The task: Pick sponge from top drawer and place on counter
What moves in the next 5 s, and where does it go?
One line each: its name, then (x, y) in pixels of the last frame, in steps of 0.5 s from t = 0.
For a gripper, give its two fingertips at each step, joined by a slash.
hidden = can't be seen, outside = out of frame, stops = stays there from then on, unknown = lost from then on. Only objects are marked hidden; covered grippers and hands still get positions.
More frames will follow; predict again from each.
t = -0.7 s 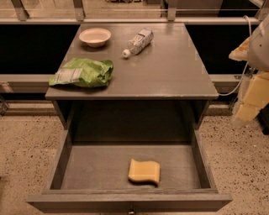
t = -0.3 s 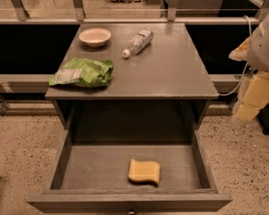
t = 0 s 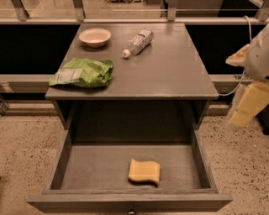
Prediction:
robot gripper: (226, 62)/(229, 130) (200, 89)/(200, 154) (183, 102)/(182, 165) (177, 108)/(174, 170) (174, 117)/(169, 170) (167, 127)/(162, 169) (158, 134)/(154, 168) (154, 141)/(151, 175) (150, 147)/(148, 181) (148, 154)/(147, 185) (145, 159)/(145, 184)

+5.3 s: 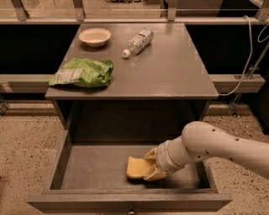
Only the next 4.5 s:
yellow sponge: (143, 168) (150, 148) (163, 122) (168, 94) (165, 71) (162, 69) (159, 68) (159, 70) (161, 74) (161, 74)
robot gripper: (144, 157)/(144, 179) (152, 137)/(152, 160) (164, 110)/(165, 134) (171, 81)/(172, 105) (168, 60)/(169, 80) (165, 60)/(166, 78) (163, 60)/(162, 76) (164, 55)/(163, 78) (170, 42)/(170, 84) (181, 33)/(182, 76)

